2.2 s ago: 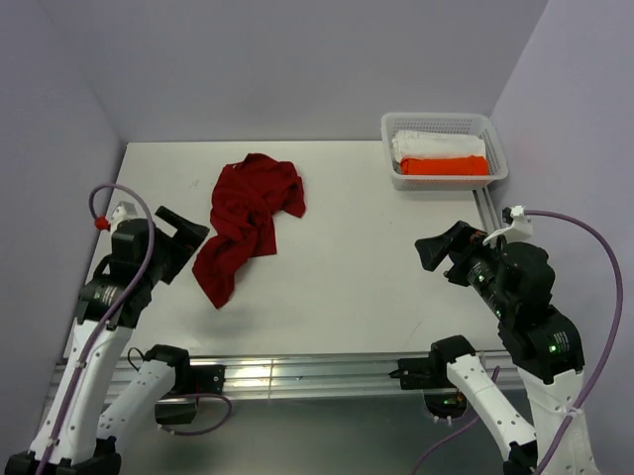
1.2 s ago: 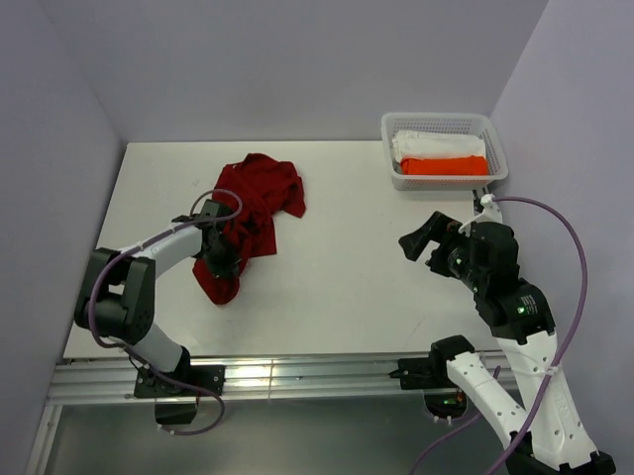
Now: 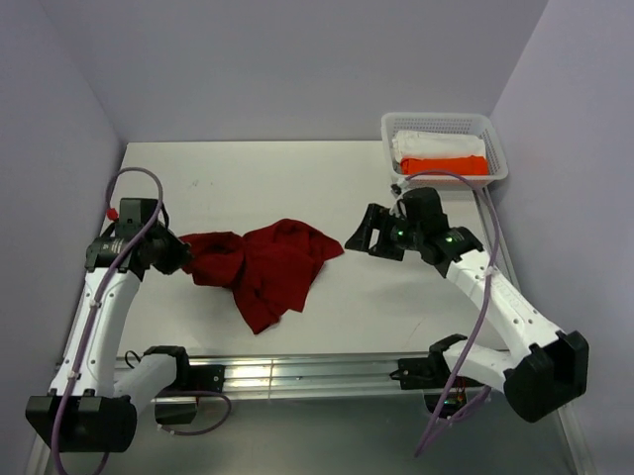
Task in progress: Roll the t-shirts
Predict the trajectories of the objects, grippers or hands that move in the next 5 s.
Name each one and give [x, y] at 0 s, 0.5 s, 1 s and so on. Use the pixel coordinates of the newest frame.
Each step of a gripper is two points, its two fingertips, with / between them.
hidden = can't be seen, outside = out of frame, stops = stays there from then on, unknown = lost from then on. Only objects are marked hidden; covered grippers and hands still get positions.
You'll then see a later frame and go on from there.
dark red t-shirt: [266, 267] [249, 270] [248, 270] [249, 271] [253, 272] [255, 271] [266, 262] [288, 249] [305, 246] stops
robot's left gripper: [191, 256]/[191, 256] [143, 265]/[165, 234] [177, 270]/[202, 242] [193, 259]/[219, 236] [235, 249]/[260, 236] [241, 237]/[266, 236] [227, 237]/[255, 237] [213, 245]/[245, 235] [189, 242]/[208, 222] [211, 222]/[222, 209] [217, 227]/[226, 217]
robot's right gripper: [346, 245]/[368, 252] [312, 271]/[334, 274] [287, 297]/[307, 297] [290, 301]/[290, 301] [277, 249]/[277, 249] [279, 241]/[279, 241] [291, 194]/[291, 194] [366, 137]/[366, 137] [385, 162]/[385, 162] [384, 163]/[384, 163] [384, 168]/[384, 168]

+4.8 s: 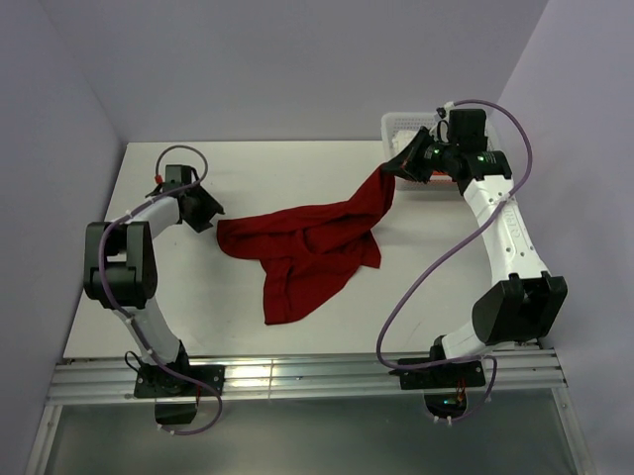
dark red t-shirt: [310, 246] [310, 245] [314, 231] [322, 237] [321, 240] [321, 240] [321, 240] [312, 230] [293, 210] [312, 247] [299, 273]
robot's left gripper: [213, 224]/[223, 213] [221, 223]/[221, 223] [193, 170]/[194, 169] [218, 228]/[233, 215] [234, 211]/[249, 200] [242, 209]/[256, 203] [242, 210]/[243, 210] [233, 203]/[233, 203] [135, 138]/[135, 138] [62, 149]/[62, 149] [135, 145]/[135, 145]
robot's right gripper: [384, 168]/[384, 168] [385, 167]/[385, 167] [390, 119]/[390, 119] [386, 144]/[386, 144] [384, 151]/[384, 151] [383, 152]/[383, 152] [383, 154]/[383, 154] [384, 151]/[384, 151] [413, 120]/[413, 120] [565, 158]/[565, 158] [393, 95]/[393, 95]

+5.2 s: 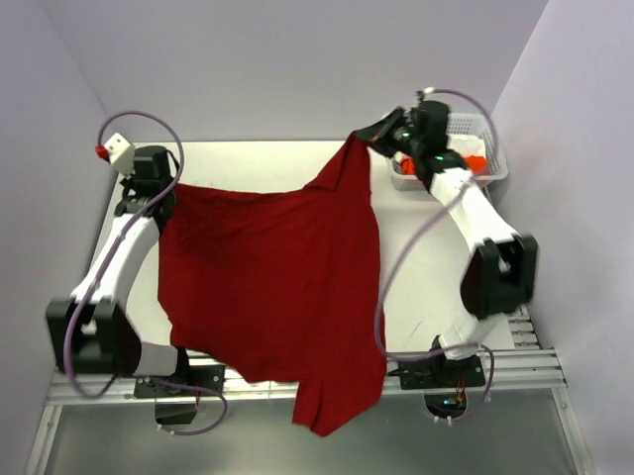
dark red t-shirt: [281, 280] [276, 253] [275, 244] stops
robot's left gripper: [156, 179]/[156, 179] [162, 165]/[162, 165] [127, 151]/[143, 125] [145, 236]/[166, 209] [229, 250]/[257, 232] [170, 274]/[191, 245] [166, 300]/[183, 269] stops
robot's right gripper: [355, 134]/[355, 134] [325, 113]/[325, 113] [330, 98]/[339, 118] [369, 195]/[380, 205] [370, 314]/[382, 321] [338, 319]/[355, 326] [328, 312]/[343, 319] [328, 321]/[342, 327] [334, 321]/[338, 323] [338, 315]/[342, 317] [343, 318]/[343, 318]

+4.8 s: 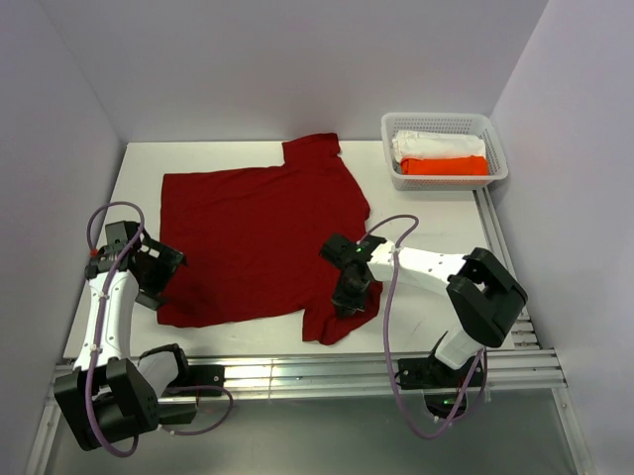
dark red t-shirt: [274, 242] [274, 242] [273, 241] [272, 240] [271, 238] [270, 237] [268, 231] [272, 224] [272, 220] stops
robot's left gripper: [168, 298]/[185, 266] [172, 305]/[189, 275] [170, 320]/[183, 290] [178, 324]/[183, 305] [180, 332]/[183, 315] [176, 324]/[177, 321] [175, 319]/[175, 319] [163, 278]/[163, 278] [161, 265]/[161, 265] [167, 258]/[167, 258] [172, 252]/[172, 252]
robot's right gripper: [340, 317]/[340, 317] [359, 320]/[359, 320] [370, 301]/[370, 301] [368, 288]/[368, 288] [375, 285]/[375, 285] [376, 275]/[376, 275] [377, 239]/[377, 239] [370, 224]/[370, 224] [364, 205]/[364, 205] [364, 195]/[364, 195] [363, 186]/[363, 186]

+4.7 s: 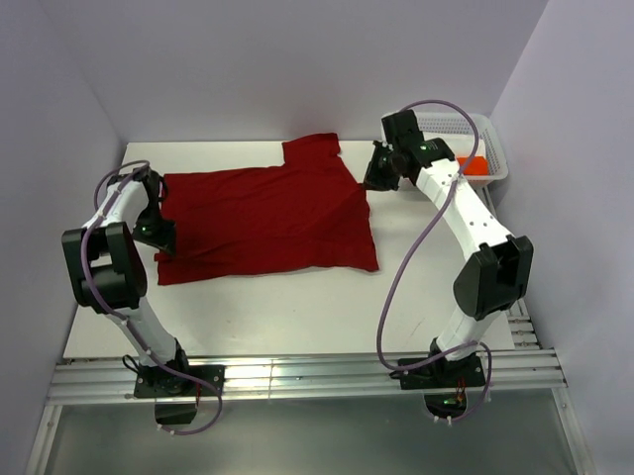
dark red t-shirt: [271, 216] [271, 215] [270, 215] [270, 216] [270, 216] [273, 217] [280, 223] [286, 234] [291, 245] stops
robot's left gripper: [172, 255]/[172, 255] [173, 254]/[173, 254] [168, 255]/[180, 235] [155, 258]/[174, 233] [149, 283]/[171, 259] [148, 290]/[171, 266] [169, 284]/[172, 281] [166, 280]/[166, 280] [162, 298]/[171, 290] [147, 262]/[165, 244] [163, 277]/[179, 262]
robot's right gripper: [364, 187]/[364, 187] [360, 190]/[360, 190] [345, 170]/[362, 176] [366, 238]/[381, 244] [365, 254]/[379, 259] [382, 269]/[382, 269] [385, 270]/[385, 270] [388, 276]/[388, 276] [397, 308]/[398, 308] [386, 242]/[407, 248] [377, 235]/[392, 240]

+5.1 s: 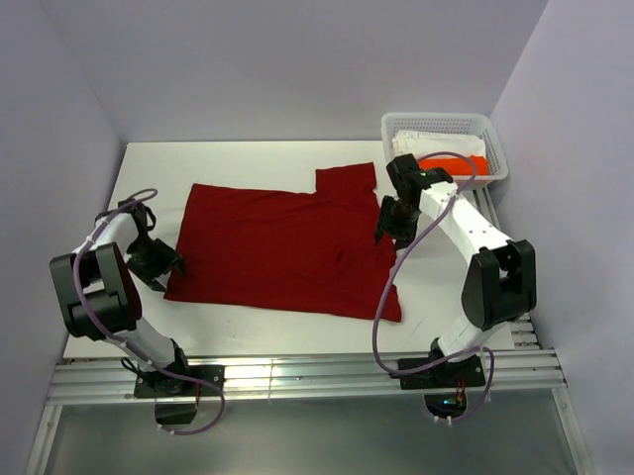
robot's left gripper: [170, 291]/[184, 277] [173, 299]/[182, 290] [174, 313]/[181, 304] [145, 291]/[163, 272] [154, 208]/[174, 185] [174, 192]/[191, 172] [179, 190]/[196, 171] [182, 187]/[198, 168] [182, 183]/[198, 165] [186, 188]/[202, 171] [184, 194]/[198, 181]
robot's right gripper: [377, 245]/[393, 250] [375, 242]/[390, 248] [372, 240]/[387, 246] [361, 205]/[376, 210] [353, 171]/[366, 175] [350, 152]/[368, 157] [352, 155]/[367, 159] [359, 155]/[372, 160] [357, 156]/[367, 162] [355, 166]/[370, 170] [359, 171]/[373, 174]

